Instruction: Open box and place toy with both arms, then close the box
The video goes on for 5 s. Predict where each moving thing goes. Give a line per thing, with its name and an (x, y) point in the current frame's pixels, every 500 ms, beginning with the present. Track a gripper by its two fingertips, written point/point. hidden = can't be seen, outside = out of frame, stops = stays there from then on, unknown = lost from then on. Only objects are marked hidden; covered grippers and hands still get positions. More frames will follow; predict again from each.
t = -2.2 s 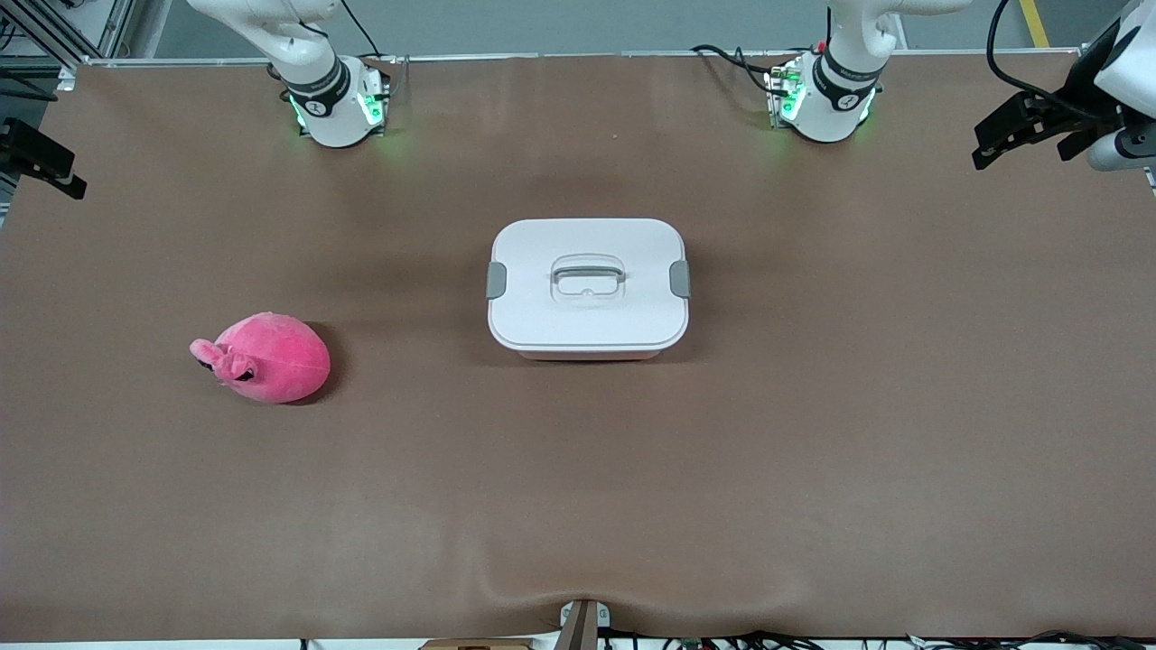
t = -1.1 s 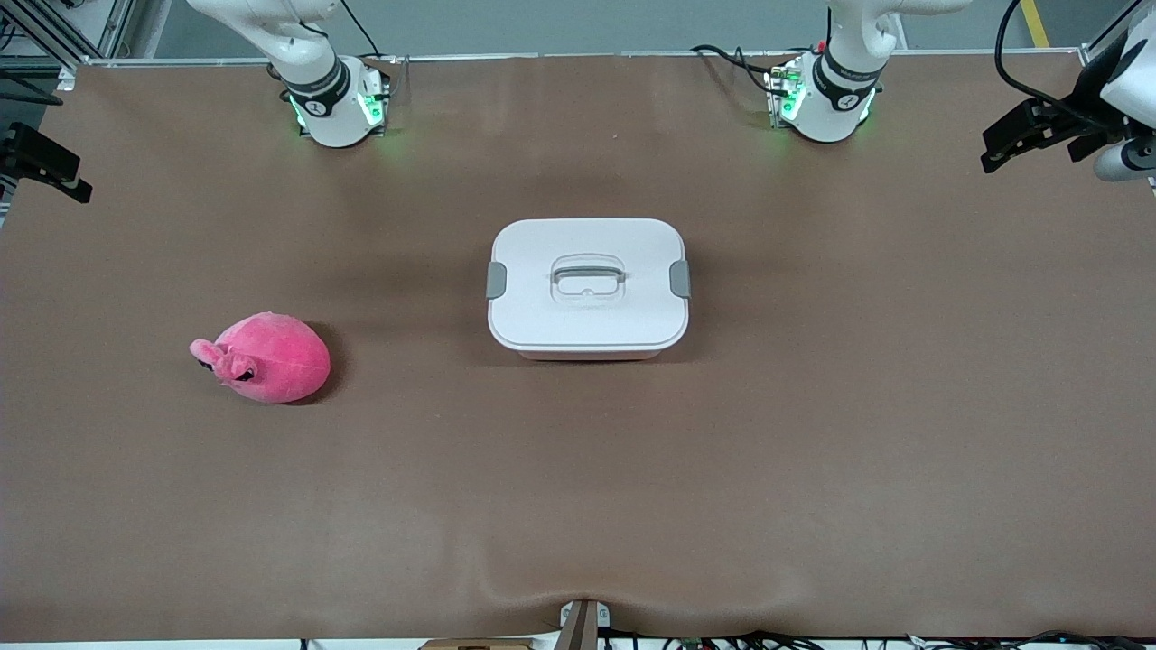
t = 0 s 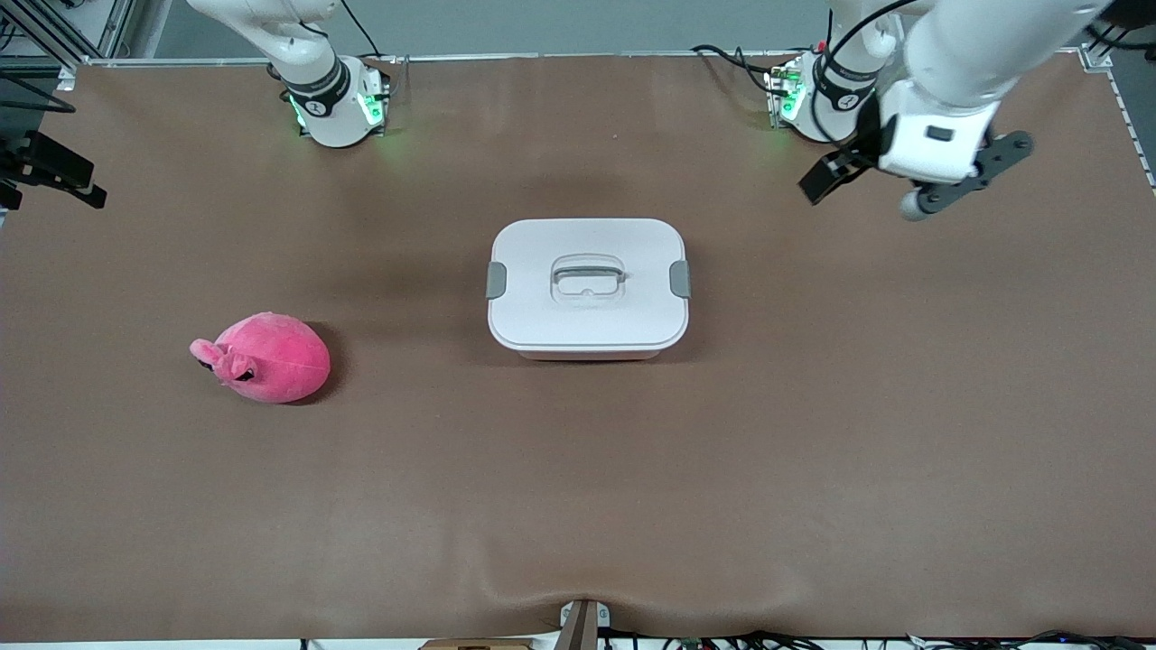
pink plush toy: (266, 358) (266, 358) (266, 358) (266, 358) (266, 358) (266, 358) (266, 358) (265, 356) (263, 354) (262, 352) (241, 320)
robot's left gripper: (813, 198)/(871, 163) (707, 218)/(750, 173) (645, 244)/(668, 192) (609, 272)/(617, 222) (596, 279)/(597, 238) (591, 283)/(591, 249) (586, 282)/(587, 255) (585, 273)/(585, 264) (585, 272)/(585, 269) (582, 272)/(582, 268) (587, 260)/(587, 256)
robot's right gripper: (22, 202)/(100, 201) (25, 202)/(104, 201) (29, 204)/(107, 202) (52, 240)/(127, 237) (127, 300)/(194, 295) (187, 336)/(246, 332) (195, 359)/(246, 358) (214, 361)/(243, 361) (223, 365)/(235, 365) (209, 347)/(213, 346) (187, 314)/(190, 312)

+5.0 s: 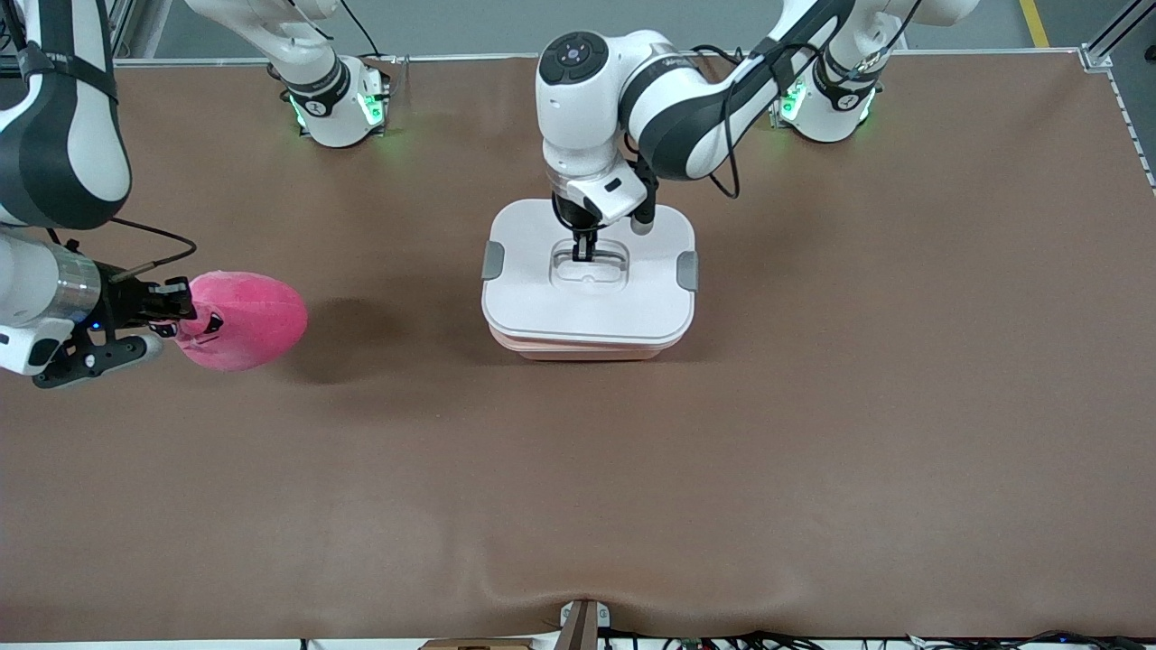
white box lid with handle: (589, 271) (657, 300) (763, 330) (839, 336) (857, 332) (874, 329) (876, 327) (871, 326) (843, 320) (780, 311) (698, 301)
pink plush toy: (240, 320) (262, 323) (397, 293) (476, 255) (497, 262) (518, 269) (529, 285) (579, 291) (611, 294) stops
robot's left gripper: (586, 260)/(586, 256) (658, 288)/(659, 284) (767, 321)/(769, 317) (851, 330)/(854, 326) (905, 337)/(907, 334) (898, 332)/(901, 328) (895, 329)/(897, 325) (892, 329)/(894, 325) (873, 325)/(875, 321) (796, 311)/(798, 306) (702, 300)/(703, 296)
robot's right gripper: (187, 313)/(190, 312) (219, 307)/(222, 305) (382, 261)/(385, 258) (490, 206)/(492, 202) (522, 211)/(522, 208) (527, 239)/(527, 235) (533, 250)/(532, 246) (535, 259)/(533, 242) (511, 288)/(509, 234) (384, 307)/(413, 249) (224, 309)/(288, 264)

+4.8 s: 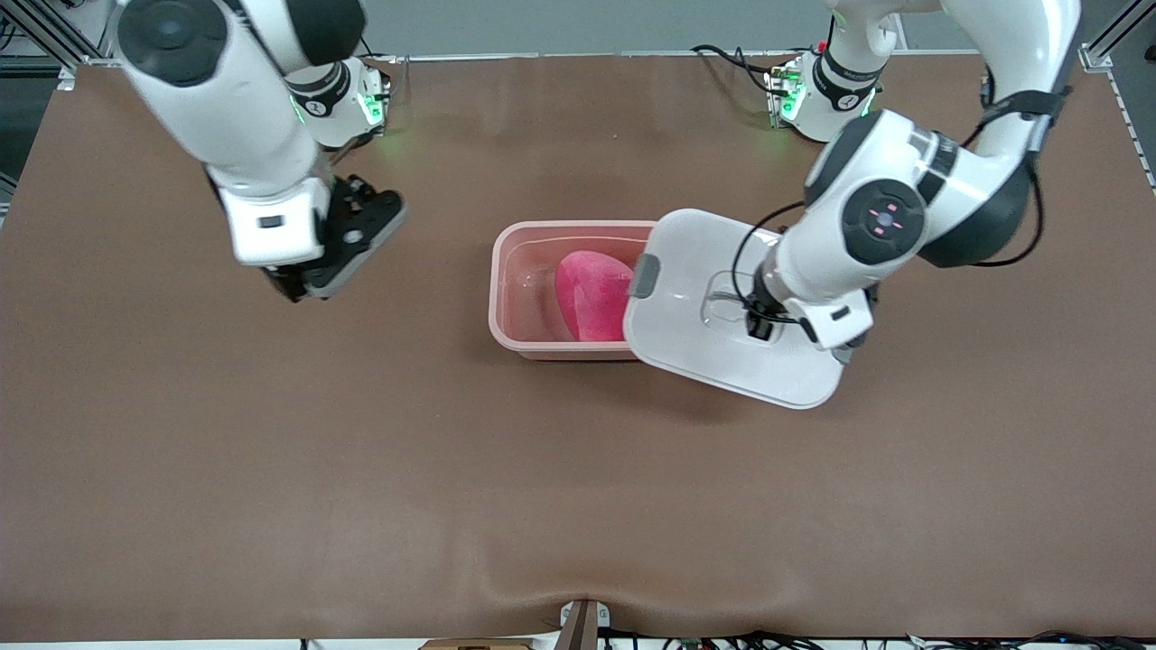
white box lid with handle: (741, 307) (659, 292) (619, 278) (599, 280) (591, 284) stops
robot's left gripper: (746, 307)/(747, 303) (658, 286)/(658, 282) (616, 271)/(616, 267) (597, 270)/(597, 266) (587, 277)/(587, 273) (586, 279)/(586, 275) (582, 276)/(582, 273) (582, 276)/(582, 272) (585, 276)/(585, 273) (589, 284)/(590, 269) (634, 320)/(648, 269)
robot's right gripper: (317, 294)/(368, 243) (120, 309)/(196, 272) (30, 278)/(111, 261) (41, 269)/(112, 260) (43, 265)/(115, 256) (55, 266)/(127, 257) (48, 266)/(120, 257) stops

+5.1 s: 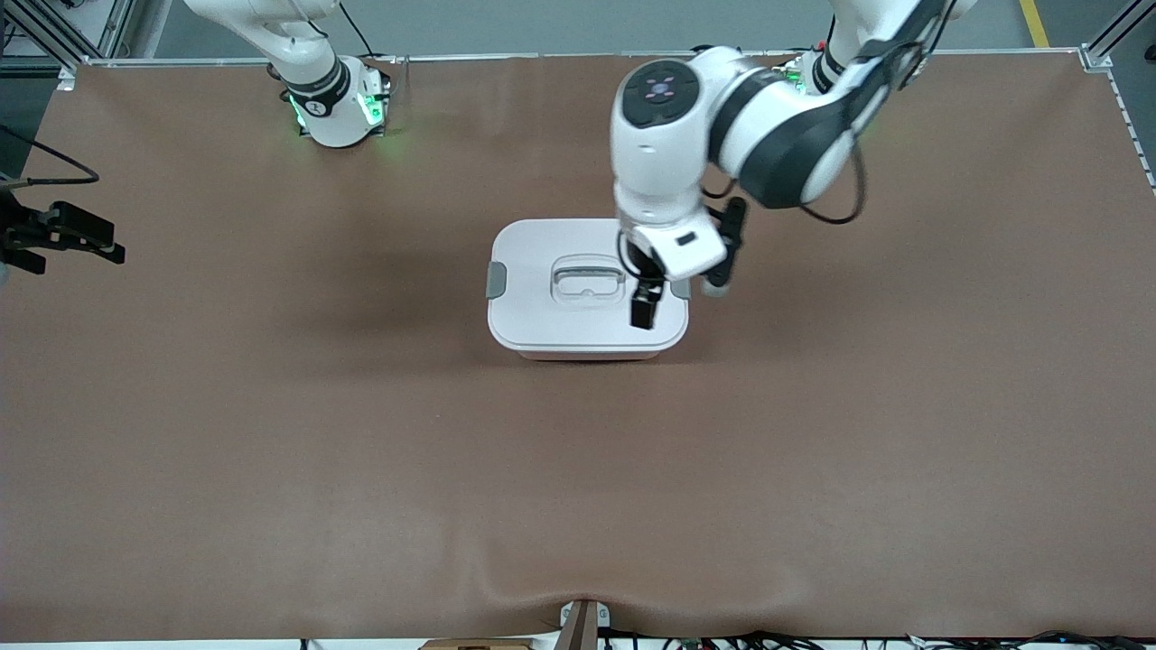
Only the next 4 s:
robot's left gripper: (647, 325)/(663, 273) (780, 342)/(815, 290) (894, 314)/(949, 273) (969, 244)/(1047, 222) (968, 202)/(1046, 190) (978, 192)/(1056, 181) (969, 198)/(1044, 188) stops

